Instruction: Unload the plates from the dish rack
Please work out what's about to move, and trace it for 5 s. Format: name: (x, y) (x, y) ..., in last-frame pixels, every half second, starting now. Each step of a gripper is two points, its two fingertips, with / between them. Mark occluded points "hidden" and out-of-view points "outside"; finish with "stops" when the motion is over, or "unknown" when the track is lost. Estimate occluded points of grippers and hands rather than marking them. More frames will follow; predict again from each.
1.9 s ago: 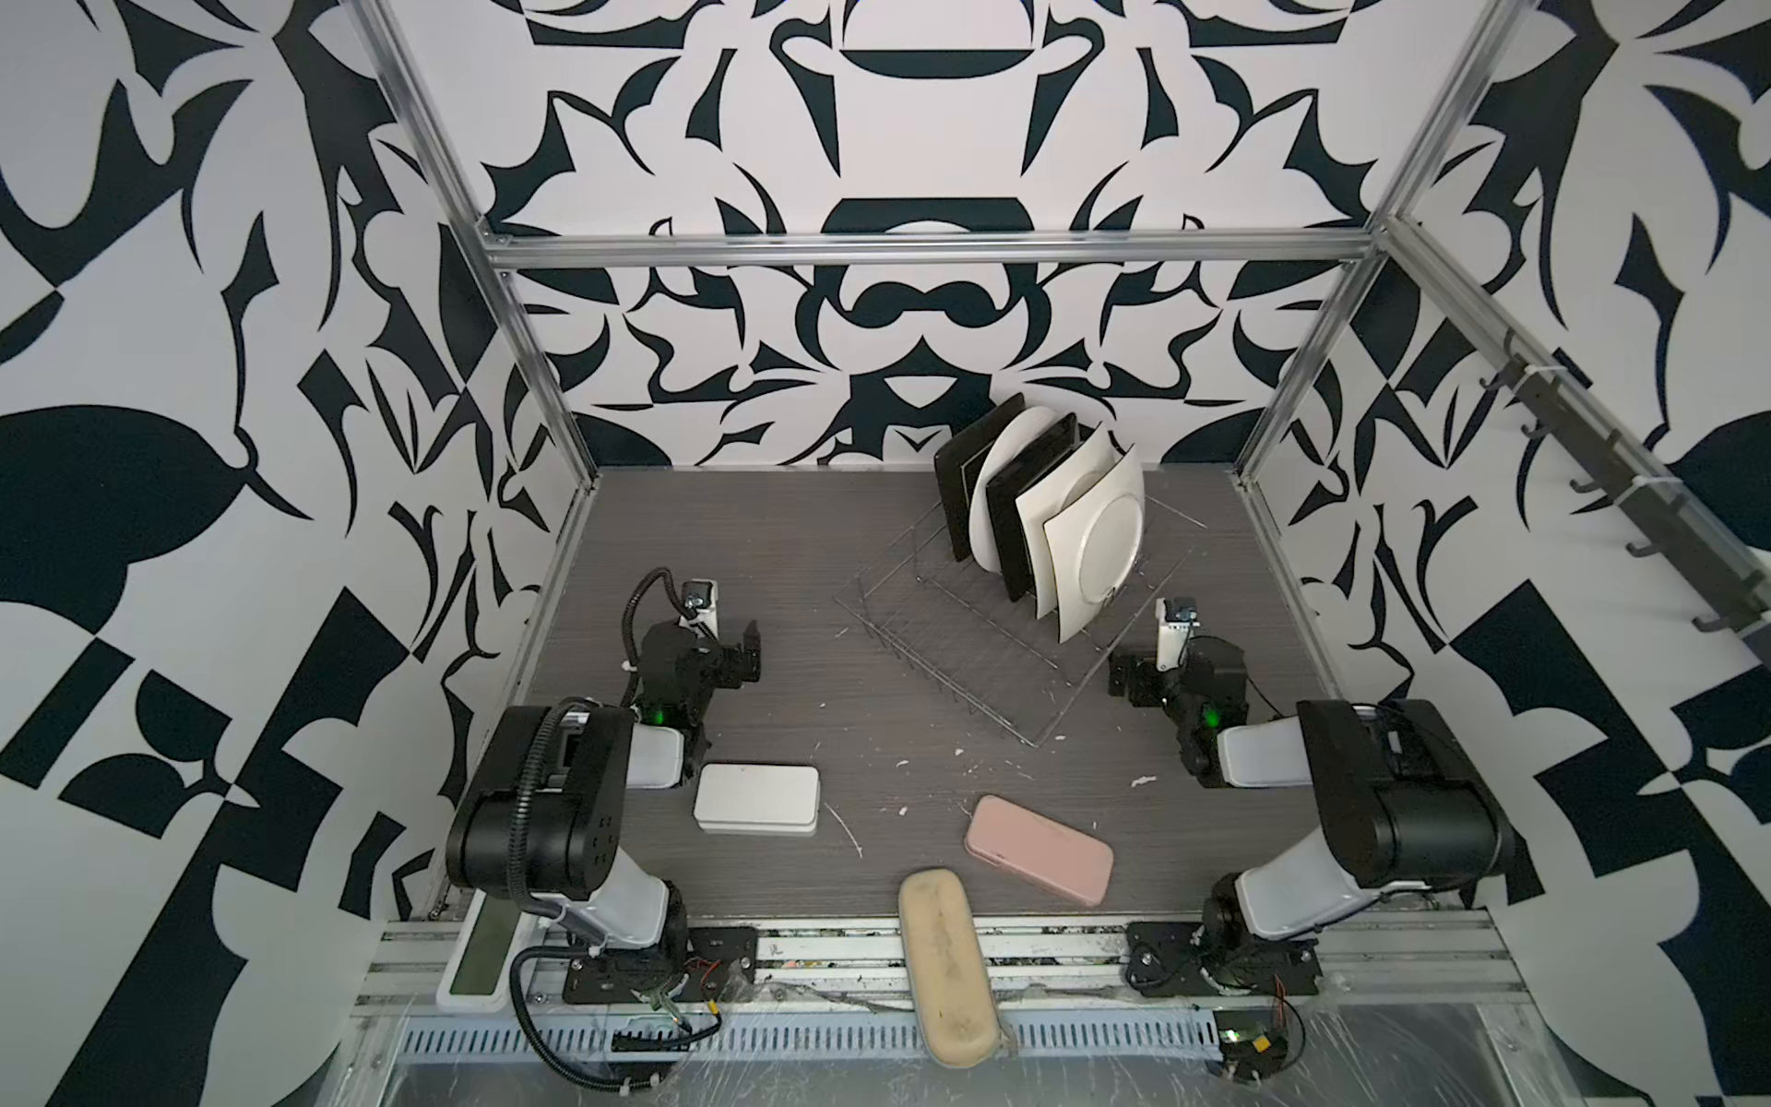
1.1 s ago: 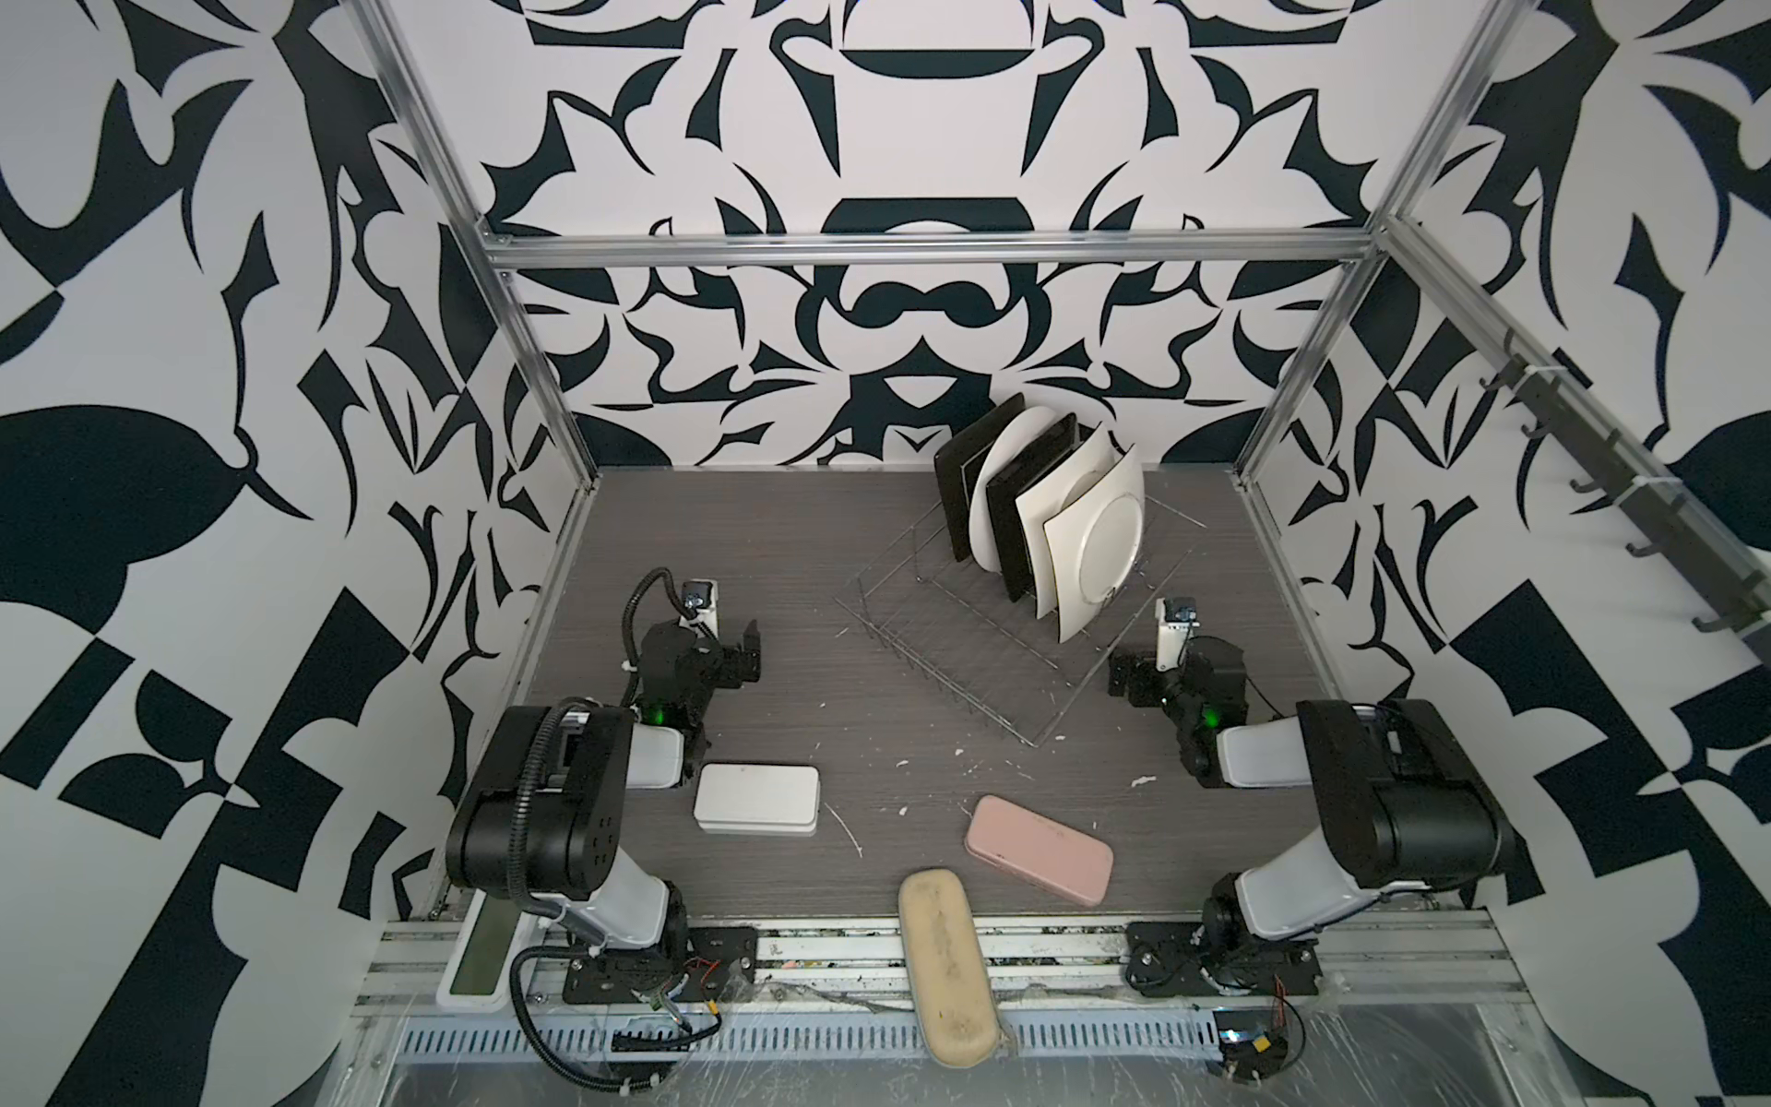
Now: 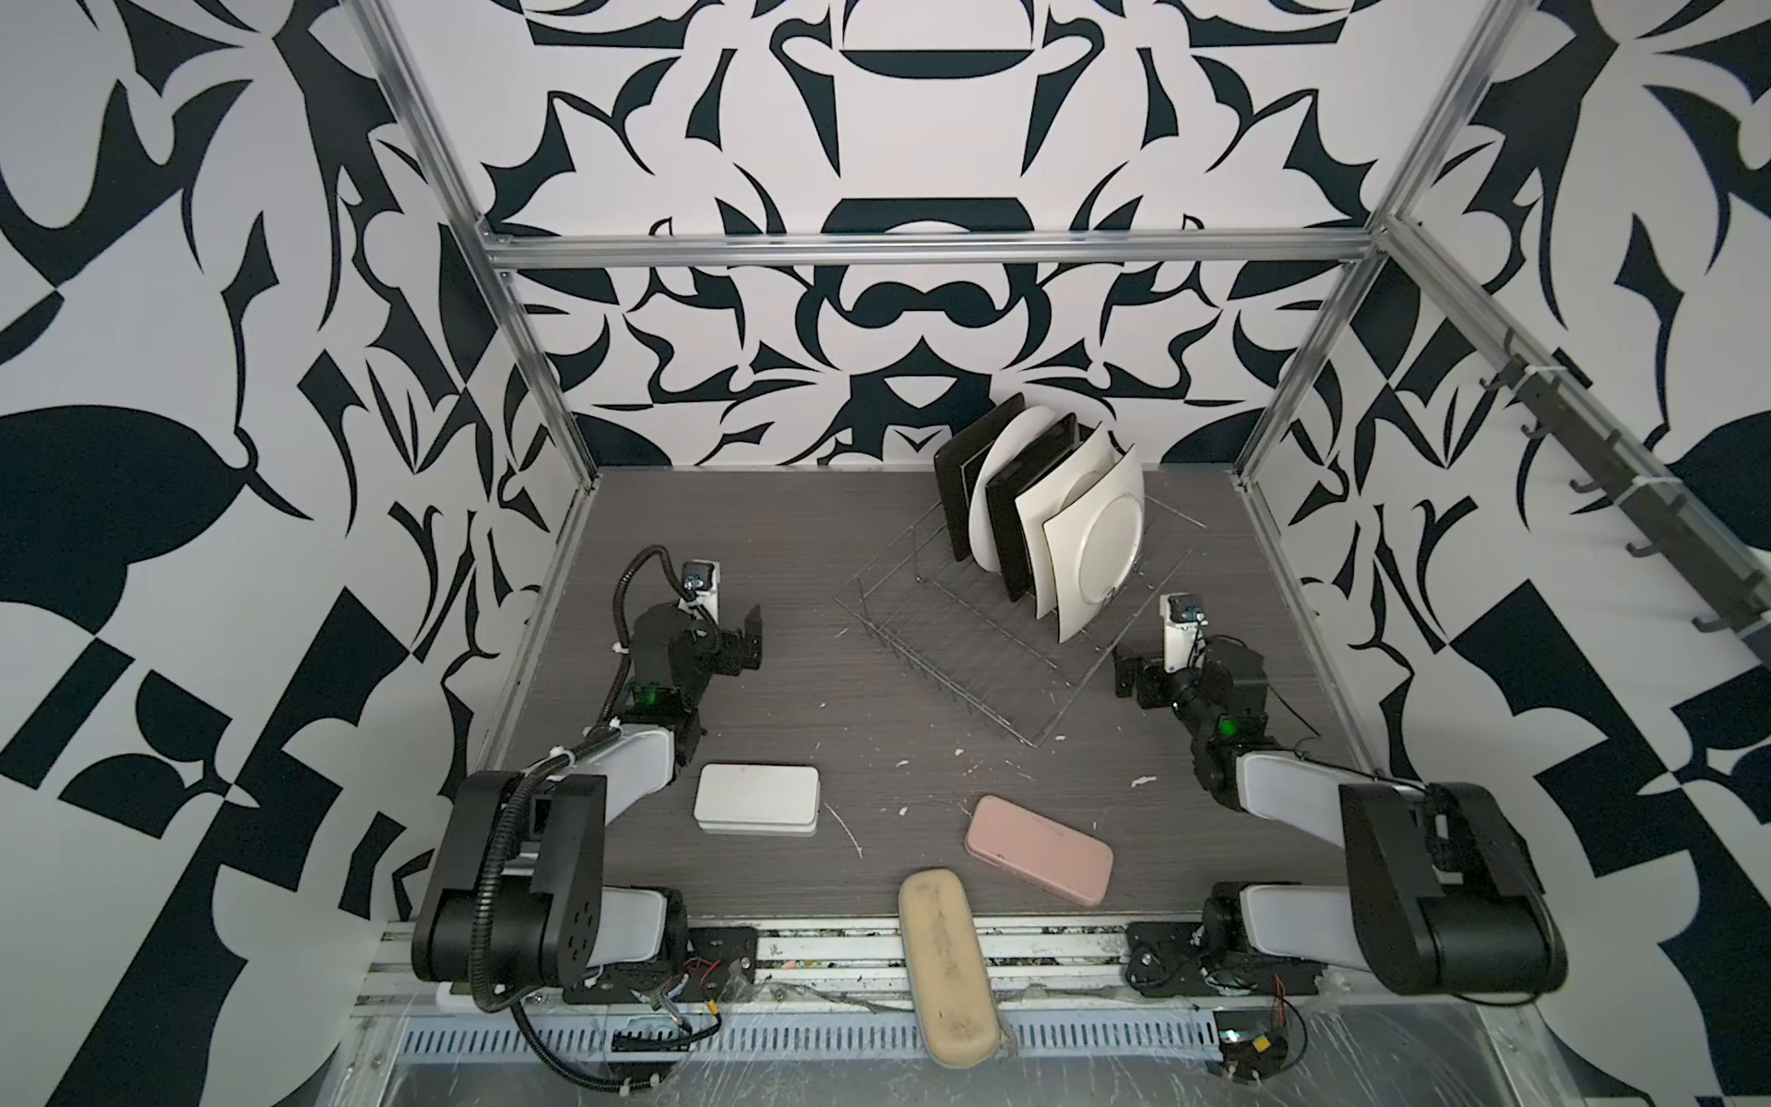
robot's left gripper: (689, 600)/(758, 608) (688, 555)/(760, 565) (699, 578)/(770, 586) (716, 590)/(787, 594) (724, 593)/(794, 597) (729, 603)/(797, 607) (704, 619)/(774, 612) (704, 615)/(773, 604) (707, 602)/(774, 590) (720, 600)/(783, 591) (723, 597)/(784, 588)
robot's right gripper: (1113, 646)/(1180, 638) (1132, 643)/(1205, 632) (1172, 607)/(1237, 612) (1069, 491)/(1150, 508) (1016, 482)/(1075, 502) (965, 501)/(1019, 515) (940, 533)/(987, 553) (943, 548)/(990, 556) (895, 522)/(940, 523) (929, 503)/(969, 506) (943, 502)/(979, 509)

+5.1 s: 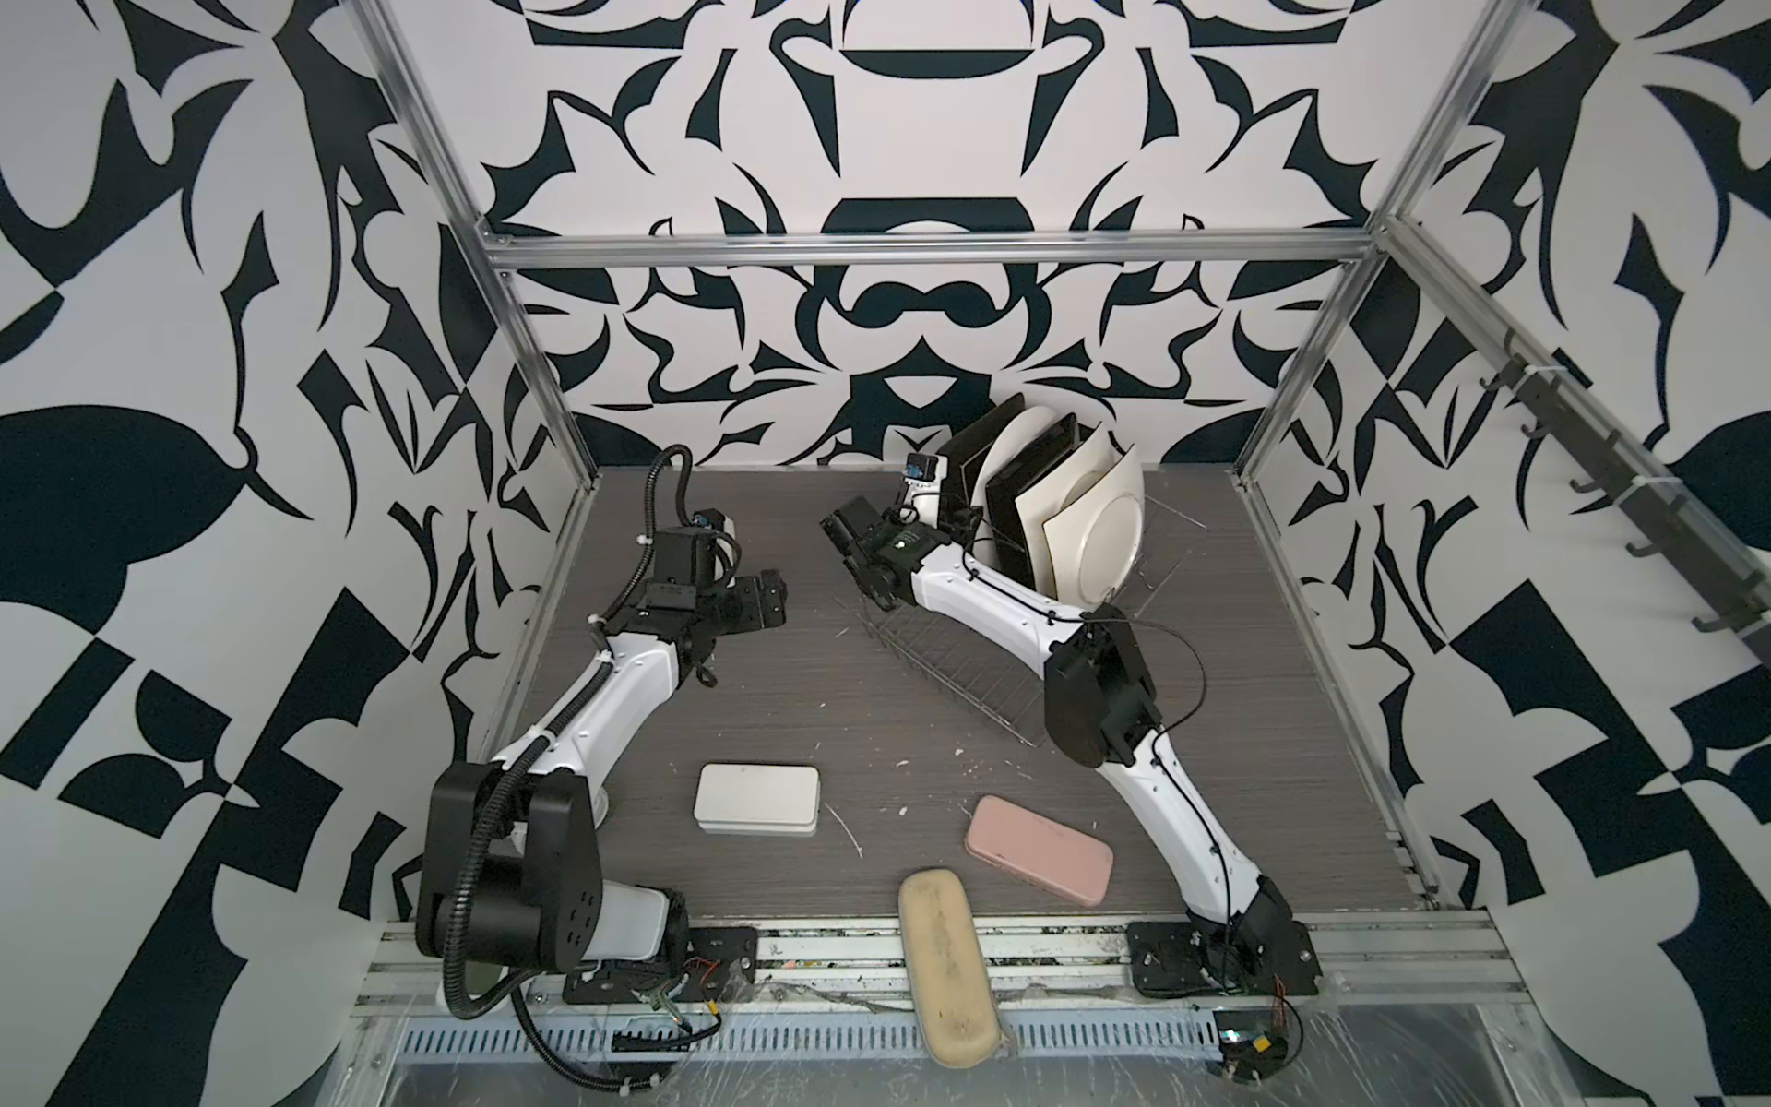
round multicoloured speckled plate: (1018, 487) (1018, 487) (1018, 487) (1018, 487) (1018, 487) (1019, 482) (1020, 467) (1009, 445) (994, 429) (983, 417) (976, 381)
robot's right gripper: (946, 500)/(982, 509) (963, 503)/(991, 513) (972, 504)/(987, 511) (983, 508)/(990, 511) (986, 506)/(991, 508) (987, 500)/(992, 501) (990, 486)/(994, 487) (978, 469)/(982, 470) (956, 443)/(959, 444) (956, 437)/(959, 438) (952, 411)/(956, 413)

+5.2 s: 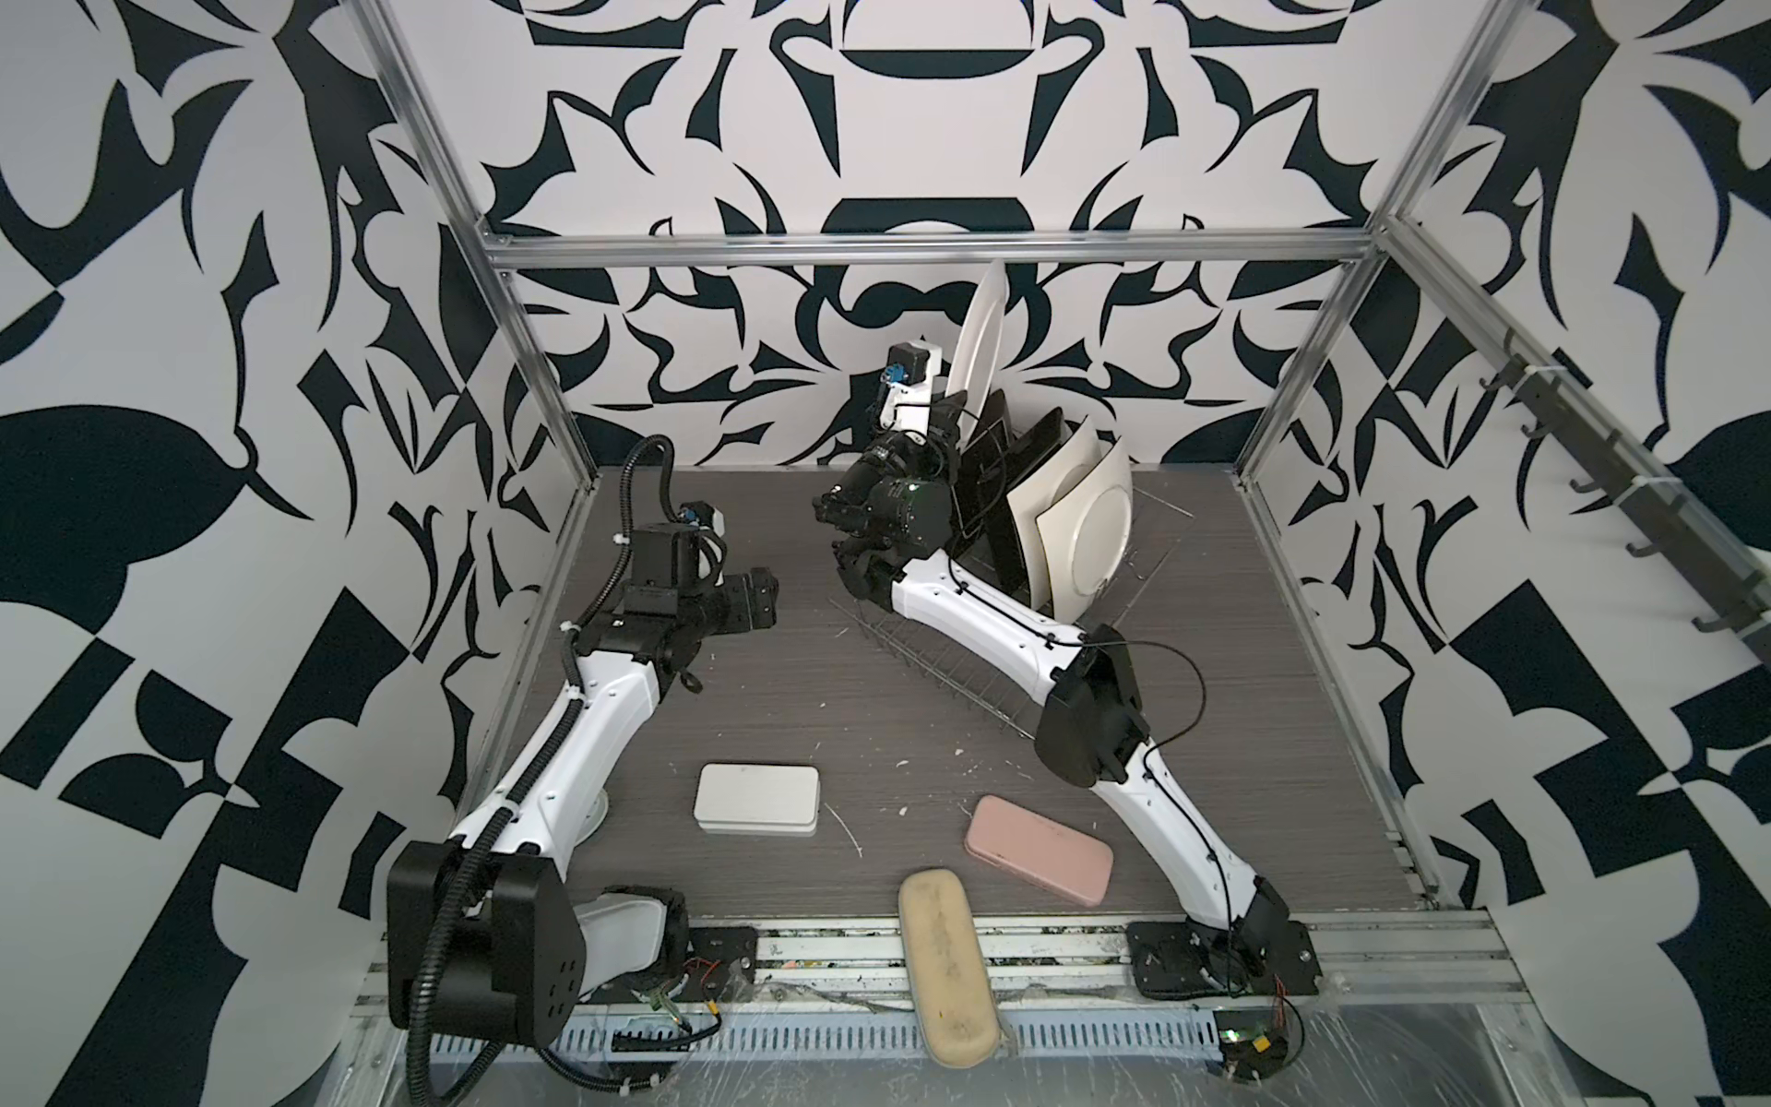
round multicoloured speckled plate: (974, 360) (949, 387) (925, 415) (899, 440) (868, 454) (845, 464) (833, 468) (742, 468) (697, 529) (697, 565) (684, 572)
robot's left gripper: (711, 591)/(776, 585) (722, 570)/(785, 562) (740, 556)/(798, 543) (745, 518)/(782, 490) (765, 514)/(786, 482) (768, 492)/(771, 487) (754, 487)/(755, 485) (678, 501)/(678, 498) (647, 564)/(647, 560) (647, 591)/(648, 588) (643, 596)/(644, 592)
robot's right gripper: (955, 391)/(959, 392) (919, 359)/(924, 359) (1049, 342)/(1053, 342) (966, 457)/(968, 458) (938, 465)/(939, 467) (929, 470)/(931, 472) (929, 452)/(940, 481) (978, 417)/(987, 448) (982, 444)/(1002, 471) (980, 457)/(1003, 481) (979, 466)/(1004, 489)

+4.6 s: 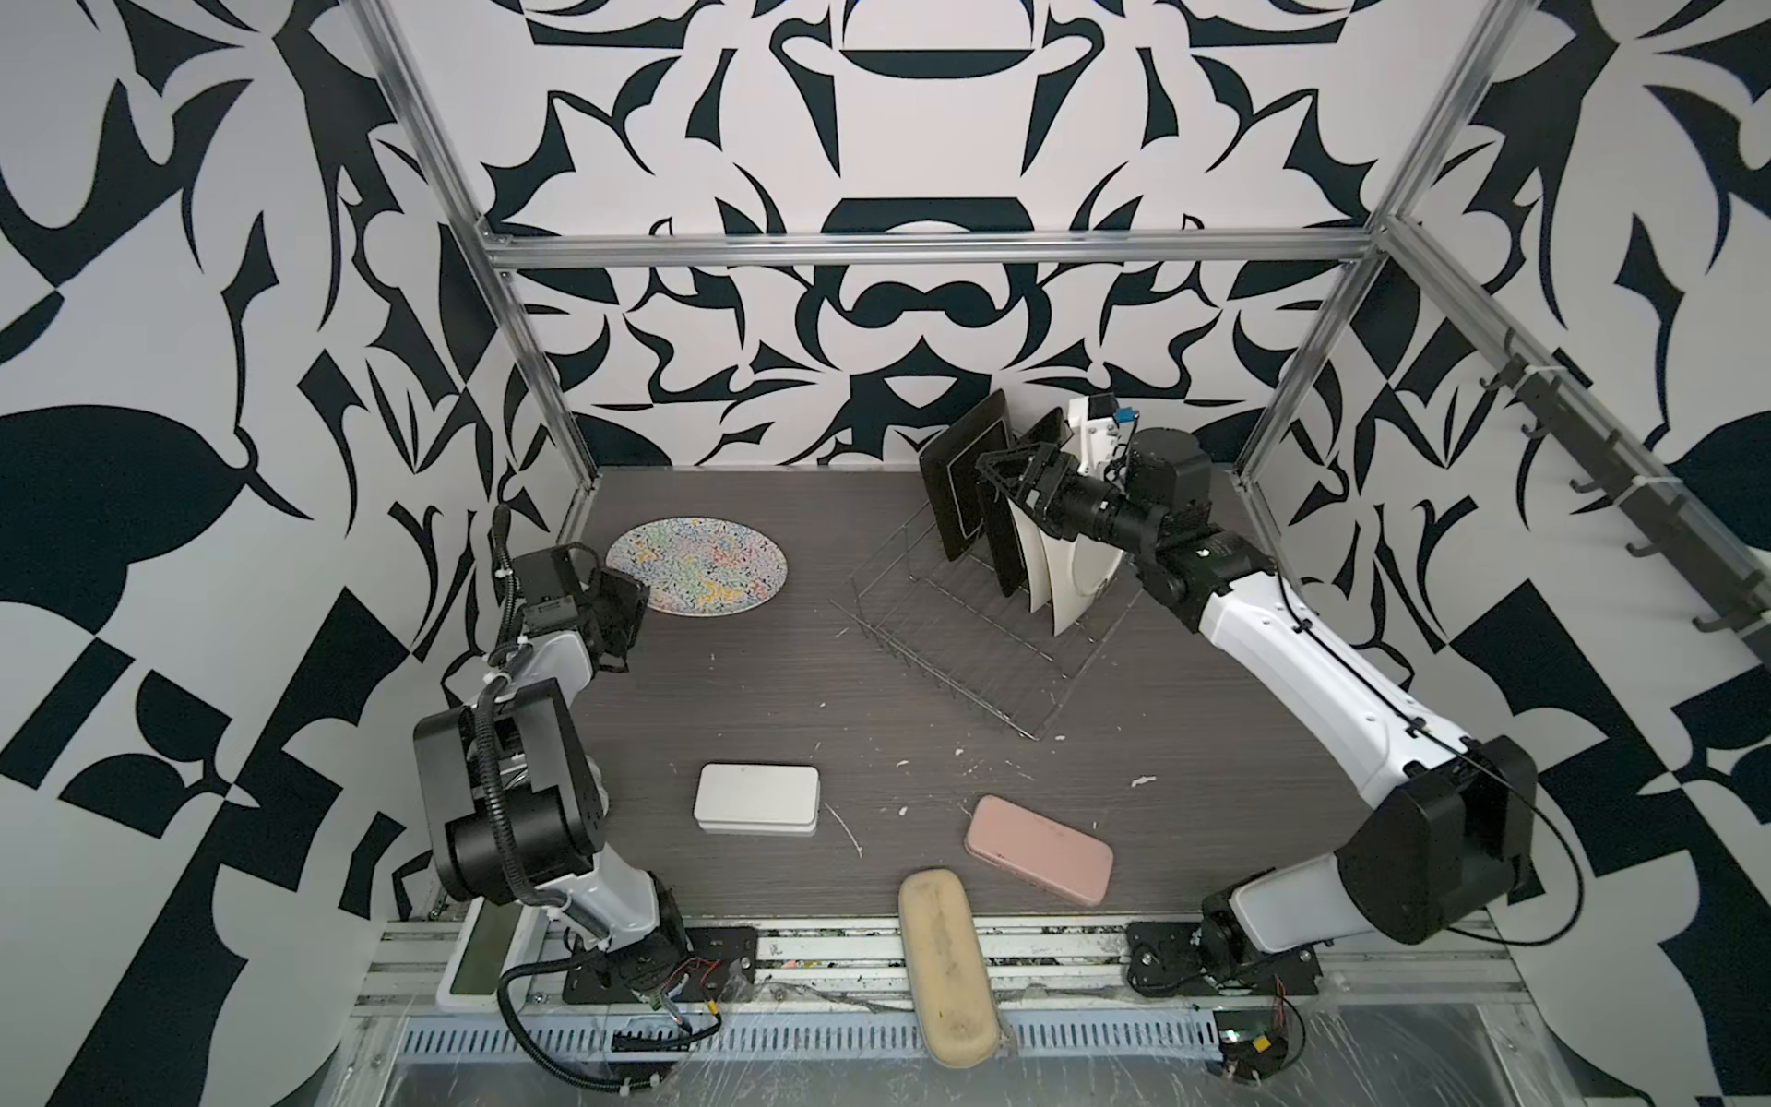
robot's left gripper: (644, 591)/(645, 588) (638, 597)/(638, 594) (630, 600)/(630, 597) (626, 578)/(626, 575) (638, 568)/(638, 564) (638, 568)/(640, 544) (634, 598)/(642, 551) (622, 600)/(637, 544) (650, 584)/(678, 531) (665, 589)/(700, 540) (669, 595)/(704, 547)
robot's right gripper: (980, 461)/(1003, 485) (979, 466)/(1004, 489) (979, 469)/(1004, 492) (982, 476)/(1008, 498) (985, 476)/(1012, 499) (986, 480)/(1013, 503) (990, 488)/(1018, 511) (1007, 493)/(1040, 516) (1070, 504)/(1114, 524) (1035, 533)/(1097, 541) (1035, 551)/(1086, 554)

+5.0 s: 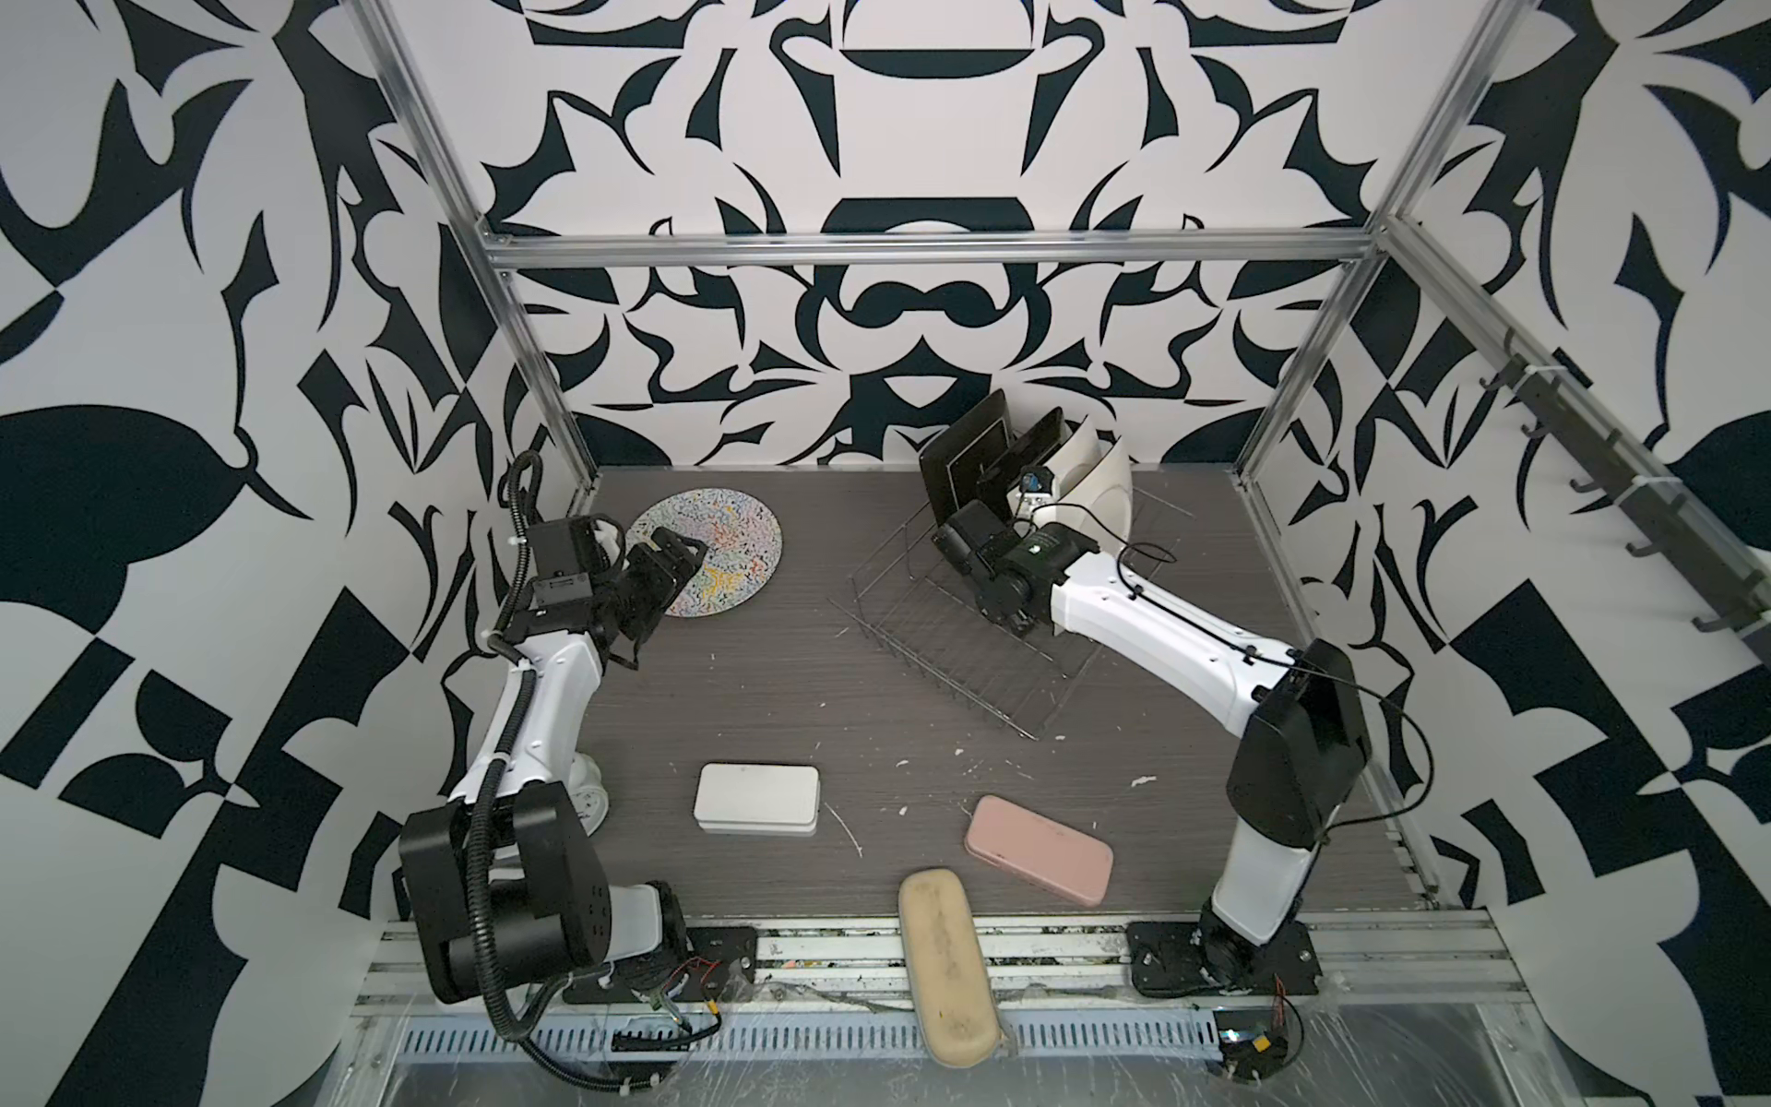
white square plate: (1054, 512) (1054, 512) (1054, 512) (1054, 512) (1054, 512) (1055, 512) (1058, 512) (1059, 512) (1062, 511) (1077, 503) (1091, 486)
robot's right gripper: (1036, 550)/(1087, 554) (1026, 553)/(1067, 553) (1051, 544)/(1088, 545) (1060, 550)/(1090, 553) (1065, 555)/(1087, 558) (1070, 552)/(1083, 555) (1079, 552)/(1090, 554) (1085, 549)/(1092, 550) (1093, 526)/(1101, 528) (1097, 506)/(1106, 508) (1098, 475)/(1107, 477)

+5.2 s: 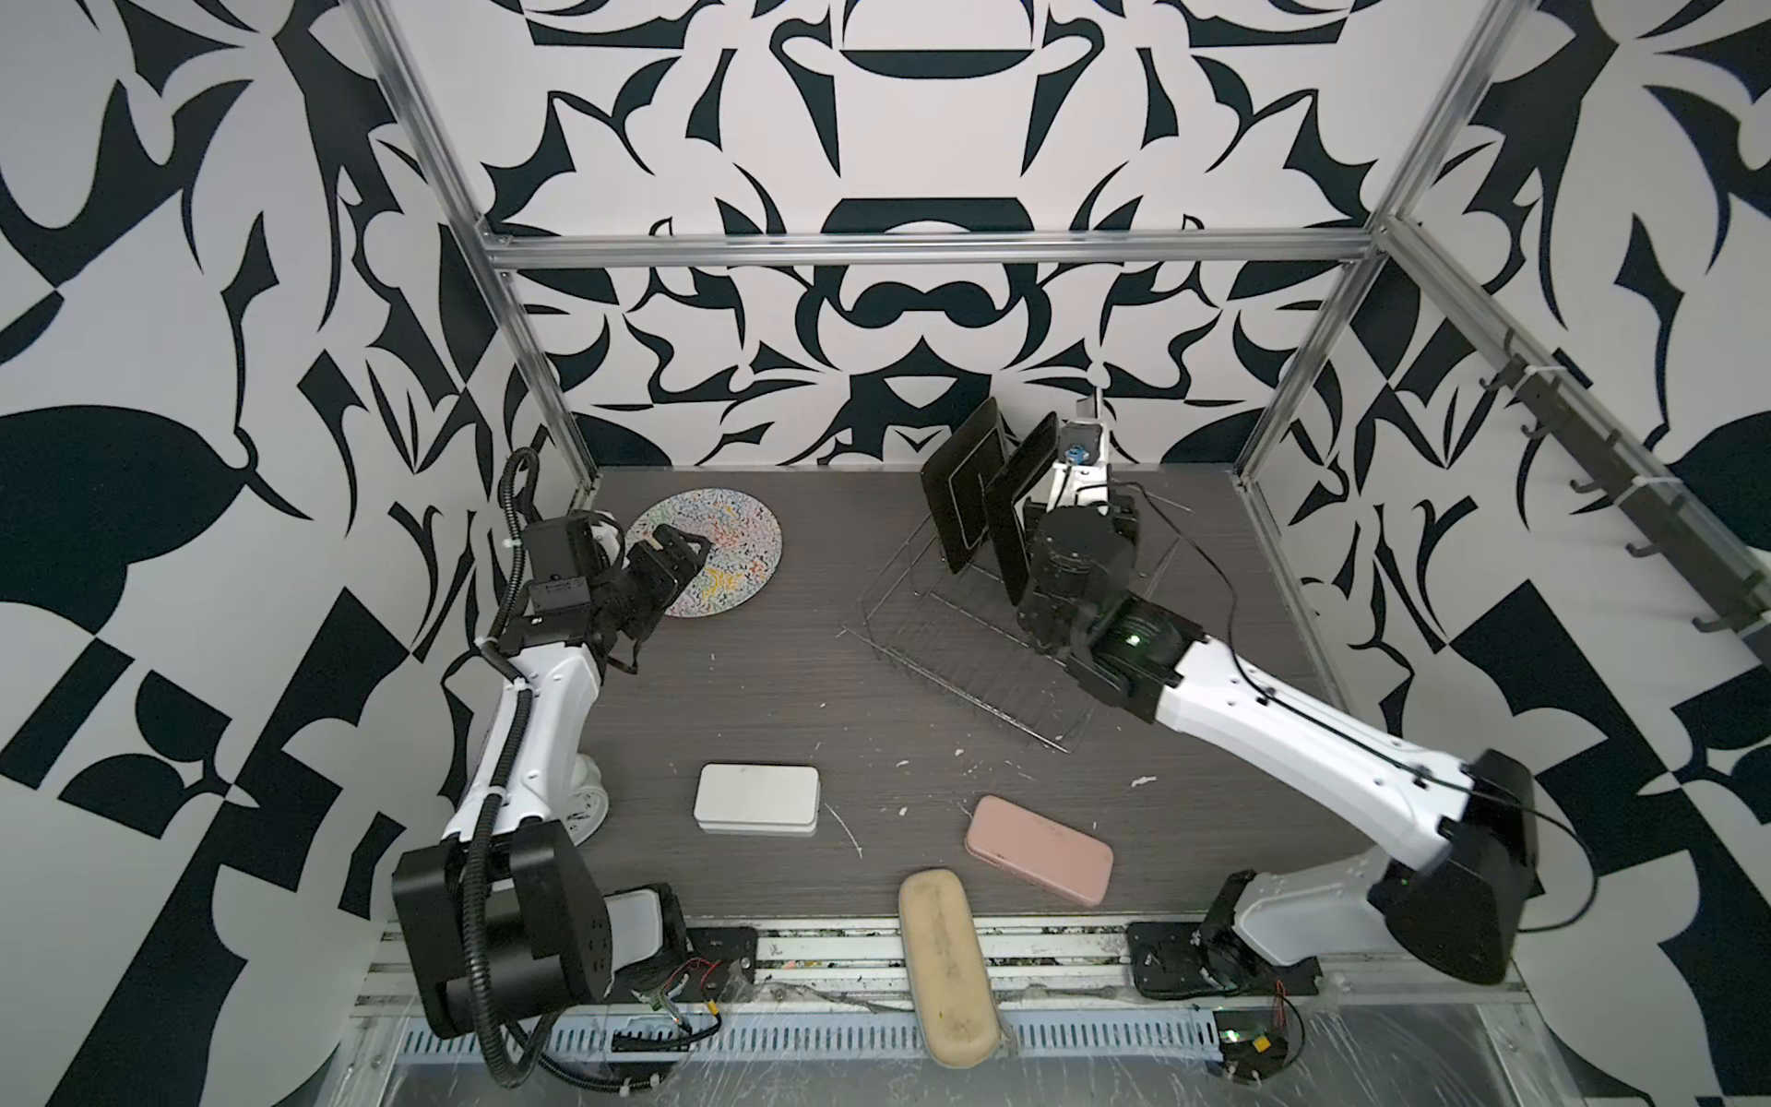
white square plate: (1096, 479) (1104, 479) (974, 542) (977, 493) (975, 479) (974, 471) (974, 468) (971, 465) (974, 473) (866, 476) (775, 492)
robot's left gripper: (672, 590)/(709, 543) (689, 570)/(725, 526) (742, 546)/(772, 504) (820, 533)/(849, 492) (882, 524)/(912, 488) (928, 527)/(948, 500) (927, 519)/(941, 496) (934, 502)/(937, 495) (927, 505)/(930, 499) (835, 510)/(838, 503) (748, 527)/(751, 519)
robot's right gripper: (1096, 465)/(1107, 466) (1161, 452)/(1170, 455) (1045, 518)/(1049, 522) (1048, 486)/(1049, 491) (1041, 480)/(1042, 485) (1046, 473)/(1047, 479) (1043, 476)/(1043, 481) (1037, 483)/(1037, 488) (1037, 476)/(1039, 505) (1047, 475)/(1048, 506) (1048, 488)/(1056, 518)

